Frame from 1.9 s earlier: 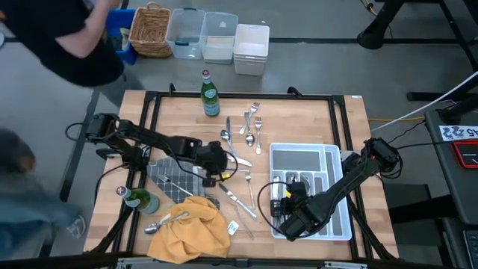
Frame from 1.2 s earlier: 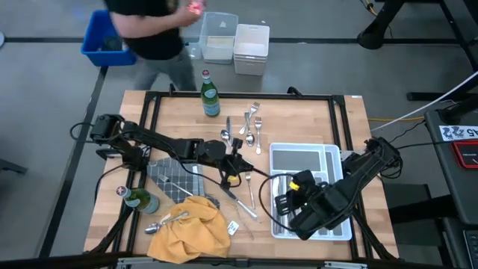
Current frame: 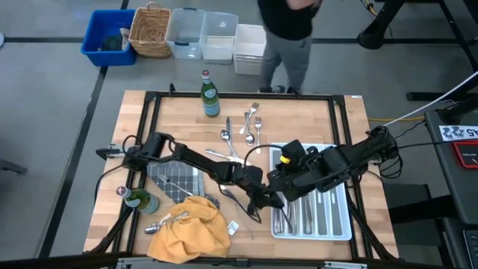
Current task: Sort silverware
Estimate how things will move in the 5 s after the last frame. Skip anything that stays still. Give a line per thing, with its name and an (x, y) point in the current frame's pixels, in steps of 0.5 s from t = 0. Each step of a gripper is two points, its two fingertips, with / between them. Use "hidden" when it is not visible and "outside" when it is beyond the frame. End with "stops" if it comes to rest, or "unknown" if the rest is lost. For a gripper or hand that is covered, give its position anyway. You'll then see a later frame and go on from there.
robot's left gripper: (284, 205)/(282, 207) (279, 201)/(277, 202) (276, 207)/(274, 208) (279, 205)/(278, 206) (279, 202)/(278, 203) (282, 198)/(278, 201) (265, 179)/(261, 184) (204, 170)/(204, 176) (181, 174)/(181, 180) (177, 179)/(175, 184) (175, 181)/(173, 187)
robot's right gripper: (277, 166)/(282, 162) (277, 167)/(282, 163) (277, 169)/(283, 165) (277, 169)/(283, 165) (277, 169)/(282, 165) (277, 169)/(282, 165) (276, 164)/(282, 160) (274, 145)/(278, 140) (271, 142)/(274, 135) (267, 143)/(270, 137) (267, 144)/(270, 138)

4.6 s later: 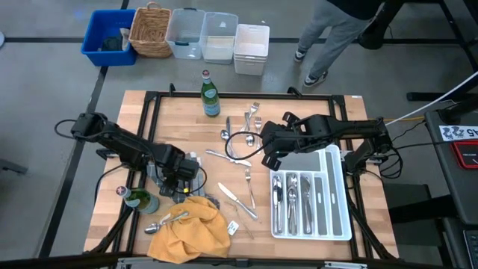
silver fork: (175, 185) (175, 185) (175, 185) hidden hidden (181, 182) (199, 175) (227, 162) (238, 156) stops
robot's left gripper: (177, 178)/(175, 184) (175, 180)/(173, 186) (175, 181)/(173, 186) (186, 186)/(184, 192) (178, 183)/(176, 189) (177, 184)/(177, 185) (201, 178)/(201, 178) (242, 161)/(242, 162) (243, 151)/(243, 151) (245, 150)/(245, 151) (248, 149)/(248, 149)
robot's right gripper: (267, 144)/(270, 137) (267, 144)/(270, 138) (267, 144)/(270, 138) (267, 144)/(270, 138) (267, 144)/(270, 138) (267, 144)/(270, 138) (267, 146)/(271, 140) (272, 153)/(277, 149) (255, 156)/(260, 152) (249, 155)/(253, 151) (250, 158)/(254, 153)

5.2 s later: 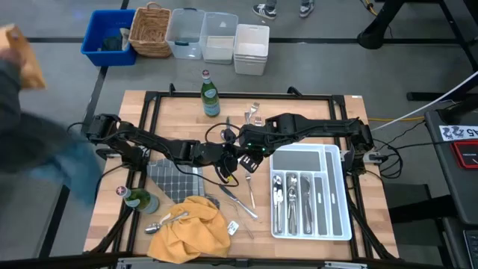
silver fork: (236, 153) (236, 153) (236, 153) (238, 153) (257, 138) (286, 132) (302, 185) (309, 202) (306, 205) stops
robot's left gripper: (248, 151)/(248, 151) (248, 150)/(248, 150) (248, 150)/(248, 151) (248, 150)/(248, 153) (243, 140)/(244, 145) (236, 127)/(238, 132) (239, 129)/(241, 134) (239, 129)/(241, 134) (239, 129)/(241, 134) (239, 130)/(241, 134) (232, 133)/(234, 138)
robot's right gripper: (251, 158)/(255, 153) (251, 161)/(255, 157) (252, 160)/(254, 158) (256, 159)/(256, 158) (269, 154)/(270, 154) (300, 144)/(300, 144) (308, 193)/(308, 193) (314, 204)/(314, 203) (315, 207)/(315, 207) (309, 213)/(313, 213) (309, 214)/(315, 212)

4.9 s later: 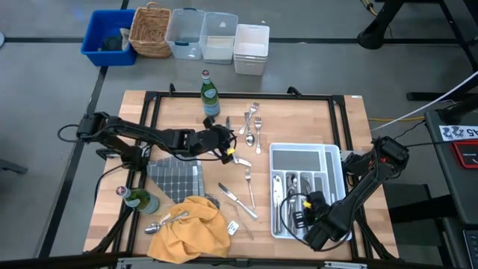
robot's left gripper: (234, 131)/(236, 136) (227, 154)/(229, 158) (216, 162)/(217, 166) (211, 163)/(211, 168) (200, 167)/(200, 170) (187, 167)/(188, 169) (183, 168)/(184, 170) stops
robot's right gripper: (309, 214)/(314, 213) (302, 201)/(307, 199) (270, 196)/(274, 193) (243, 200)/(246, 196) (236, 204)/(238, 200) (235, 203)/(237, 199) (230, 205)/(232, 201) (229, 203)/(231, 199) (234, 207)/(236, 202) stops

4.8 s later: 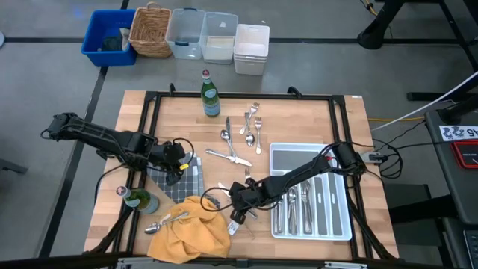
slim silver fork: (241, 220) (242, 220) (244, 219) (253, 200) (272, 201) (291, 202) (307, 203) (307, 205) stops
robot's left gripper: (183, 168)/(184, 170) (183, 168)/(184, 170) (184, 168)/(184, 170) (193, 168)/(193, 170) (199, 165)/(199, 167) (200, 162)/(201, 164) (211, 159)/(211, 161) (224, 154)/(225, 156) (228, 143)/(229, 145) (229, 136)/(230, 137) (225, 140)/(227, 140)
robot's right gripper: (234, 206)/(236, 201) (233, 206)/(233, 205) (236, 200)/(236, 200) (271, 193)/(271, 193) (303, 187)/(303, 187) (310, 187)/(310, 187) (307, 190)/(310, 188) (307, 193)/(312, 190) (307, 181)/(312, 178) (300, 177)/(304, 174) (296, 172)/(301, 169)

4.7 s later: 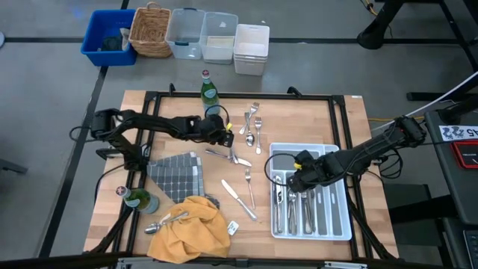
silver spoon: (229, 143) (229, 143) (229, 143) (229, 143) (229, 143) (231, 142) (233, 140) (243, 148) (256, 164) (265, 177) (271, 183)
robot's left gripper: (227, 139)/(228, 139) (224, 140)/(226, 140) (229, 141)/(230, 141) (228, 143)/(230, 142) (227, 138)/(229, 137) (230, 139)/(232, 138) (231, 136)/(231, 136) (244, 143)/(244, 143) (258, 154)/(258, 154) (268, 174)/(269, 174) (270, 180)/(270, 180)
robot's right gripper: (297, 175)/(302, 173) (296, 170)/(300, 167) (295, 168)/(299, 164) (295, 168)/(299, 164) (295, 167)/(299, 163) (295, 167)/(299, 163) (295, 167)/(299, 163) (294, 167)/(298, 163) (289, 168)/(293, 164) (279, 173)/(283, 169) (272, 172)/(276, 170)

